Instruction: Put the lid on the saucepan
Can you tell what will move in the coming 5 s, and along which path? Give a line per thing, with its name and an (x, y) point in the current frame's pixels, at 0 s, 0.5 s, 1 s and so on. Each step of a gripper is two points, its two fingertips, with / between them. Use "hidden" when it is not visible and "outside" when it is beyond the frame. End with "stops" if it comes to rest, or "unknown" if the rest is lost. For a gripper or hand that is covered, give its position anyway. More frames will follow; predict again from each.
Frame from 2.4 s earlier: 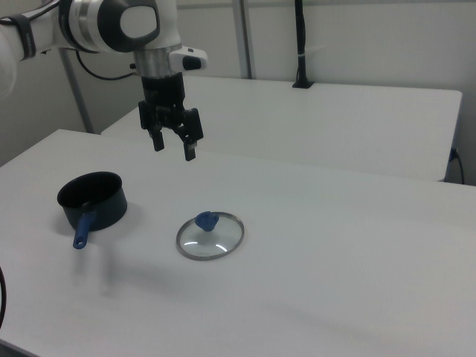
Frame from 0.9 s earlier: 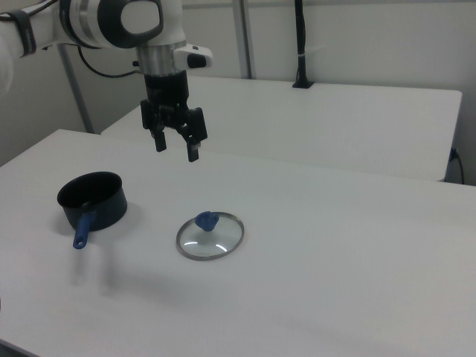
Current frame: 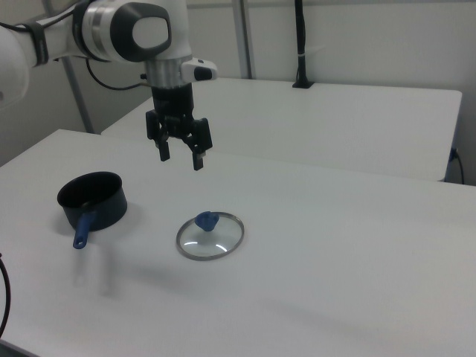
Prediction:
glass lid with blue knob: (210, 235) (210, 235) (210, 235) (210, 235) (210, 235) (210, 235) (209, 228) (207, 211) (193, 199) (165, 191) (138, 183)
gripper: (198, 168)/(168, 160) (210, 180)/(180, 171) (214, 202)/(185, 195) (215, 218)/(187, 211) (223, 223)/(194, 217) (223, 225)/(195, 218) (218, 227)/(198, 222) (220, 216)/(200, 212) (211, 189)/(189, 184) (204, 182)/(184, 177) (156, 175)/(138, 168)

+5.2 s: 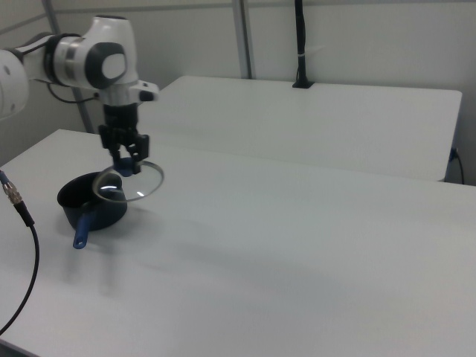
glass lid with blue knob: (128, 180) (106, 177) (91, 179) (88, 184) (89, 185) stops
gripper: (138, 173)/(120, 167) (102, 170)/(86, 164) (97, 171)/(81, 165) (93, 177)/(77, 171) (94, 179)/(78, 173) (97, 178)/(81, 173) (97, 178)/(81, 173) (100, 177)/(77, 170) (101, 170)/(78, 164) (118, 153)/(92, 148) (153, 154)/(123, 147)

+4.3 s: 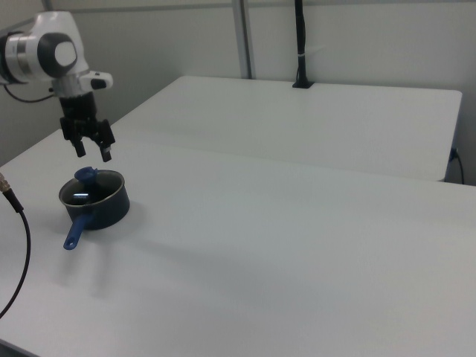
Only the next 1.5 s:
gripper: (107, 162)/(83, 157) (136, 152)/(107, 146) (165, 155)/(135, 147) (171, 154)/(141, 146)

